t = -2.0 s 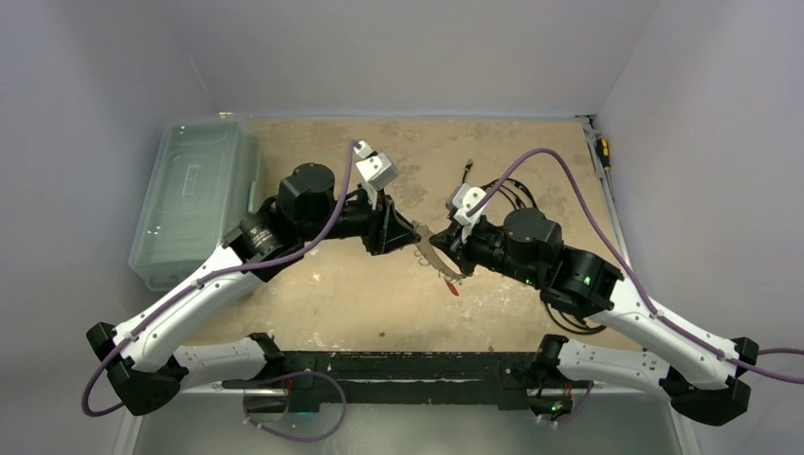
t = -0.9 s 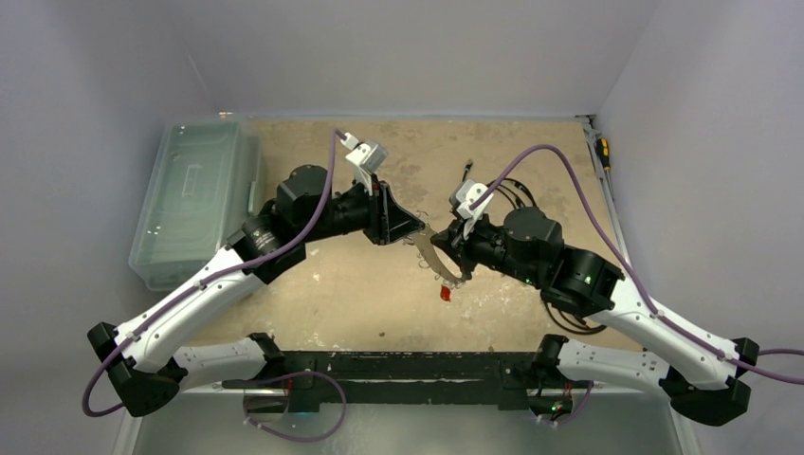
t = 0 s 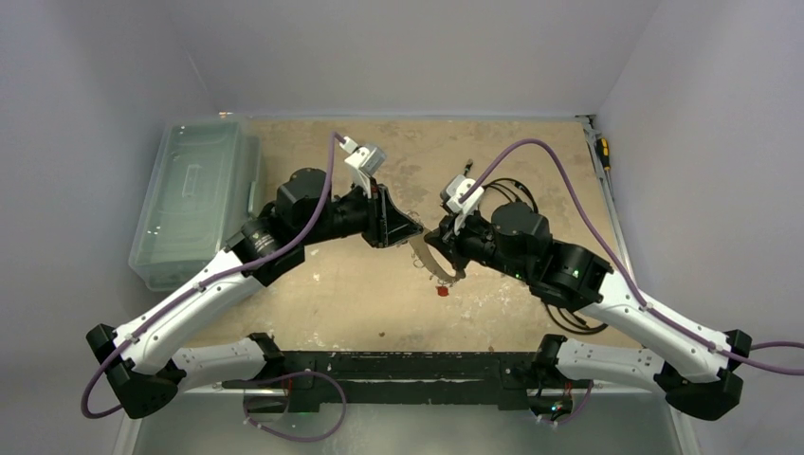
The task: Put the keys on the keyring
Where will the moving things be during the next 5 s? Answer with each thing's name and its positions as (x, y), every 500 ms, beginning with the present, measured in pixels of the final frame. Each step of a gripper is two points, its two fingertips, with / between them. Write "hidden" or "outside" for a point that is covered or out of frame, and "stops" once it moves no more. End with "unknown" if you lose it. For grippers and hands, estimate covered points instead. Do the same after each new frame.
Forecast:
metal keyring plate with tagged keys: (435, 254) (432, 254) (430, 255) (426, 258) (417, 257) (405, 256) (409, 253) (387, 282) (389, 289) stops
robot's left gripper: (417, 223)/(422, 227) (418, 225)/(419, 226) (416, 223)/(417, 223) (412, 223)/(413, 224) (410, 216)/(411, 217) (414, 210)/(414, 211) (404, 225)/(405, 226) (391, 255)/(391, 257) (387, 268)/(387, 271) stops
robot's right gripper: (425, 236)/(425, 236) (423, 234)/(423, 234) (421, 237)/(421, 237) (415, 239)/(415, 239) (408, 236)/(408, 236) (396, 243)/(406, 232) (426, 258)/(431, 242) (420, 271)/(422, 255) (405, 269)/(406, 258) (397, 270)/(397, 259) (395, 270)/(395, 259)

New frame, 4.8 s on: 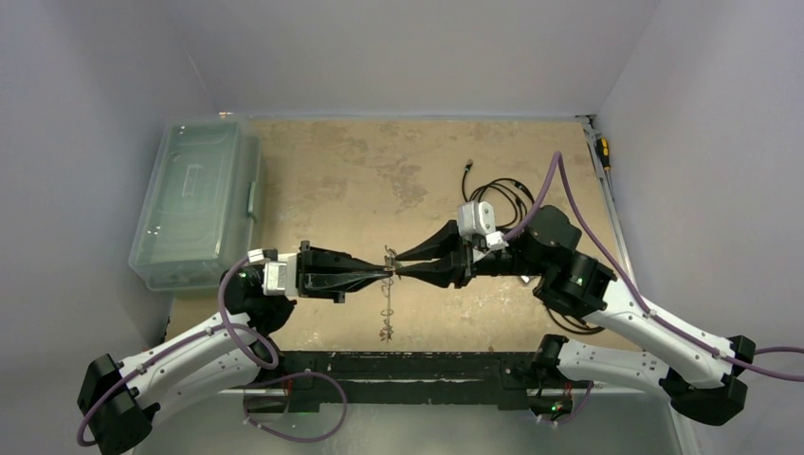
metal keyring plate with tagged keys: (388, 292) (388, 287) (391, 287) (392, 291) (391, 292) (390, 291) (392, 296) (398, 307) (414, 257) stops
robot's left gripper: (390, 268)/(390, 271) (391, 262)/(391, 264) (392, 261)/(392, 263) (391, 271)/(391, 274) (394, 272)/(394, 274) (394, 268)/(393, 273) (395, 251)/(396, 275) (388, 237)/(390, 258) (383, 247)/(388, 265) (387, 250)/(396, 264) (381, 247)/(391, 260)
robot's right gripper: (395, 270)/(395, 259) (395, 273)/(395, 261) (394, 269)/(394, 263) (393, 272)/(393, 270) (393, 277)/(392, 271) (391, 269)/(391, 269) (393, 261)/(393, 261) (397, 256)/(397, 256) (404, 252)/(408, 246) (431, 255)/(456, 258) (427, 272)/(444, 271)

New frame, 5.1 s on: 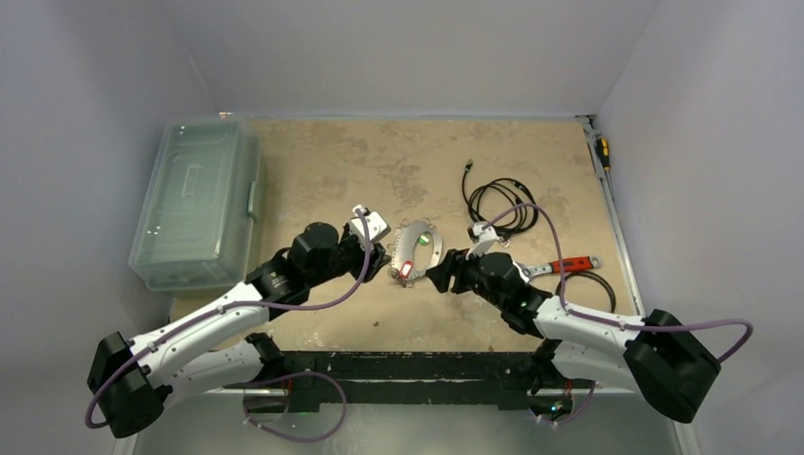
metal keyring plate with tagged keys: (416, 251) (416, 251) (416, 250) (414, 249) (412, 248) (412, 247) (411, 247) (409, 249) (411, 259) (414, 269) (410, 285)
robot's left gripper: (380, 244)/(390, 257) (375, 240)/(386, 253) (376, 239)/(386, 252) (376, 239)/(386, 252) (376, 239)/(386, 252) (376, 240)/(387, 252) (377, 240)/(386, 252) (377, 240)/(386, 251) (381, 243)/(389, 255) (389, 253)/(393, 268) (398, 268)/(399, 283)
robot's right gripper: (426, 271)/(443, 267) (417, 285)/(429, 276) (419, 279)/(430, 271) (416, 277)/(425, 269) (413, 275)/(418, 270) (414, 272)/(414, 272) (414, 270)/(414, 270) (411, 271)/(411, 271) (416, 264)/(416, 264) (426, 268)/(426, 268) (420, 279)/(420, 279)

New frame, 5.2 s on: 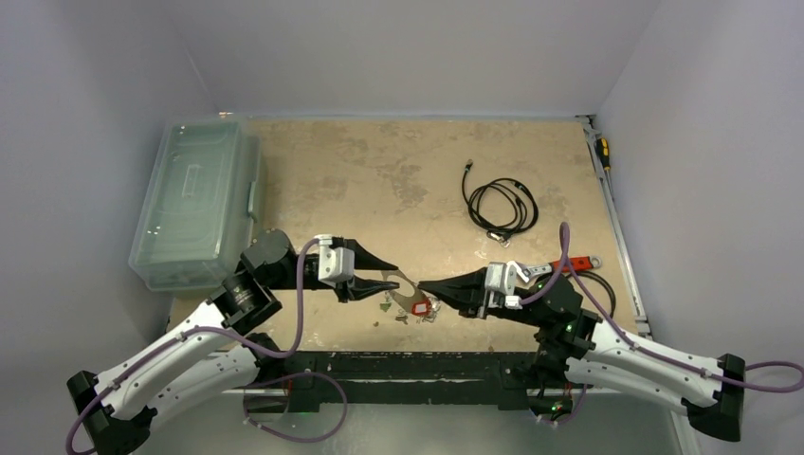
robot's left gripper: (399, 270)/(399, 284) (403, 276)/(401, 294) (408, 281)/(405, 296) (409, 294)/(408, 296) (405, 289)/(405, 292) (404, 283)/(404, 285) (400, 280)/(400, 282) stops
robot's right gripper: (418, 284)/(418, 284) (414, 291)/(414, 291) (409, 289)/(409, 289) (407, 291)/(407, 291) (415, 299)/(421, 260) (403, 294)/(408, 267) (401, 286)/(404, 274) (398, 284)/(399, 278) (394, 294)/(398, 270) (398, 284)/(401, 272) (400, 282)/(402, 274)

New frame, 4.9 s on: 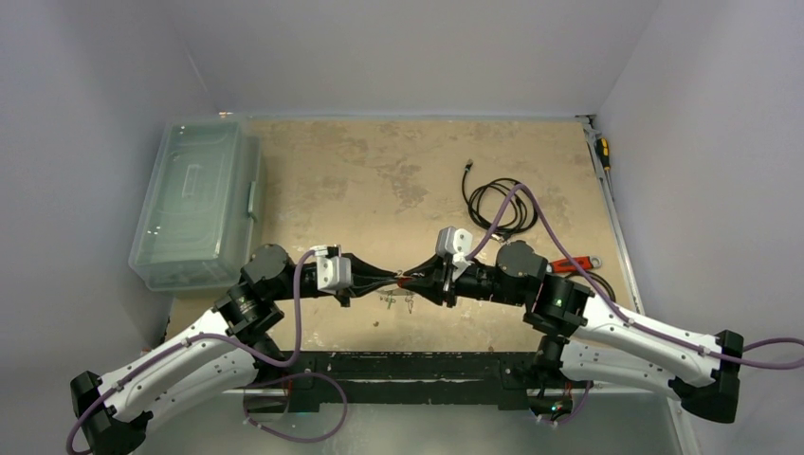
metal keyring plate with tagged keys: (400, 285) (400, 285) (406, 282) (422, 276) (431, 277) (433, 279) (433, 280) (434, 279) (433, 273) (423, 265) (407, 268)
robot's left gripper: (399, 276)/(399, 278) (399, 276)/(399, 279) (396, 255)/(399, 289) (397, 252)/(398, 274) (409, 263)/(409, 278) (412, 266)/(412, 279) (416, 270)/(416, 276) (416, 278)/(416, 280) (420, 262)/(421, 263) (421, 244)/(421, 245) (416, 238)/(416, 240)
robot's right gripper: (401, 282)/(403, 274) (395, 281)/(395, 278) (398, 288)/(398, 286) (413, 275)/(413, 273) (416, 275)/(416, 273) (418, 277)/(419, 274) (417, 279)/(418, 277) (418, 280)/(419, 278) (418, 270)/(418, 267) (412, 257)/(413, 255) (406, 257)/(418, 236)

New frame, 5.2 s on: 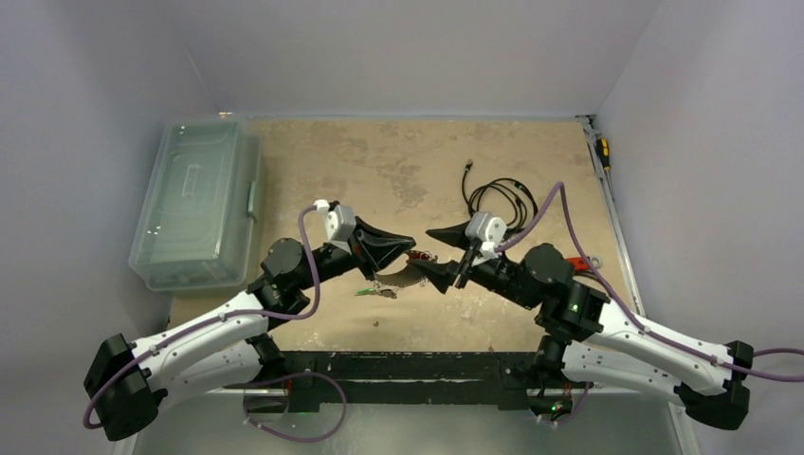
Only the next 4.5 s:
metal keyring plate with tagged keys: (402, 269) (402, 269) (403, 263) (404, 255) (418, 257) (428, 260) (425, 261) (410, 264) (396, 269) (393, 271)
robot's left gripper: (414, 239)/(415, 240) (412, 240)/(412, 241) (409, 241)/(410, 242) (407, 239)/(408, 243) (388, 214)/(399, 250) (405, 250)/(407, 273) (405, 254)/(407, 272) (396, 247)/(400, 276) (401, 259)/(402, 275) (402, 265)/(403, 273)
robot's right gripper: (410, 258)/(426, 232) (408, 269)/(424, 235) (396, 256)/(400, 247) (398, 251)/(399, 248) (407, 255)/(408, 252) (418, 255)/(419, 252) (417, 255)/(418, 252) (410, 263)/(410, 260) (397, 269)/(398, 266) (397, 270)/(397, 267)

